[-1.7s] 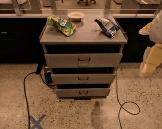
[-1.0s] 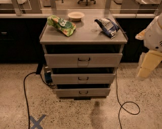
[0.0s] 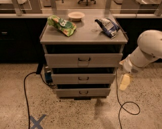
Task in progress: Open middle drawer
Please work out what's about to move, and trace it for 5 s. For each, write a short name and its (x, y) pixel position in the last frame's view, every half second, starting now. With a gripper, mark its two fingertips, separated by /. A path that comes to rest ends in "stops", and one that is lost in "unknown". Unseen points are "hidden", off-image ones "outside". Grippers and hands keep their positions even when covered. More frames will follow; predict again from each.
robot gripper: (121, 90)/(119, 63) (120, 91)/(118, 65) (115, 93)/(115, 68) (107, 96)/(111, 72) (99, 98)/(107, 76) (97, 97)/(105, 75) (94, 97)/(103, 75) (92, 95)/(101, 74) (90, 90)/(101, 73) (90, 88)/(100, 71) (89, 87)/(99, 72)

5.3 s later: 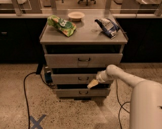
robot gripper: (88, 87)/(98, 72) (88, 88)/(98, 73) (87, 89)/(97, 73) (86, 90)/(96, 74) (86, 94)/(95, 77) (85, 98)/(94, 81) (85, 99)/(93, 82) (87, 103)/(94, 87) (88, 107)/(94, 91) (89, 110)/(94, 93) (89, 112)/(94, 94)

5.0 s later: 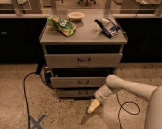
robot gripper: (89, 112)/(94, 94) (89, 105)/(95, 87) (91, 98)/(98, 81) (92, 96)/(100, 79) (94, 94)/(102, 77) (95, 92)/(103, 76) (95, 92)/(103, 75) (95, 93)/(102, 76) (93, 93)/(101, 75) (91, 93)/(98, 74) (88, 92)/(96, 73)

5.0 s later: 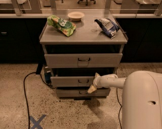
gray drawer with black handle: (83, 79) (83, 79) (83, 79) (83, 79) (83, 81) (83, 84) (84, 85) (84, 87) (84, 88) stops
robot gripper: (88, 92)/(96, 73) (88, 89)/(96, 71) (88, 87)/(96, 71) (91, 89)/(97, 74) (91, 93)/(97, 79) (91, 97)/(96, 83) (92, 99)/(96, 85) (96, 105)/(98, 87) (100, 110)/(100, 90) (99, 111)/(100, 90) (99, 113)/(98, 91)

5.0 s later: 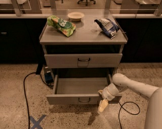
gray drawer with black handle: (84, 88) (84, 90) (84, 91) (84, 91) (84, 91) (84, 91) (84, 91) (84, 93) (84, 96) (84, 97) (84, 98)
robot gripper: (99, 113)/(98, 91) (102, 119)/(98, 96) (106, 125)/(99, 101) (103, 122)/(97, 100) (100, 118)/(95, 98) (98, 116)/(94, 97) (98, 116)/(95, 97) (100, 121)/(95, 102) (102, 126)/(96, 107) (104, 127)/(95, 111) (106, 128)/(95, 114)

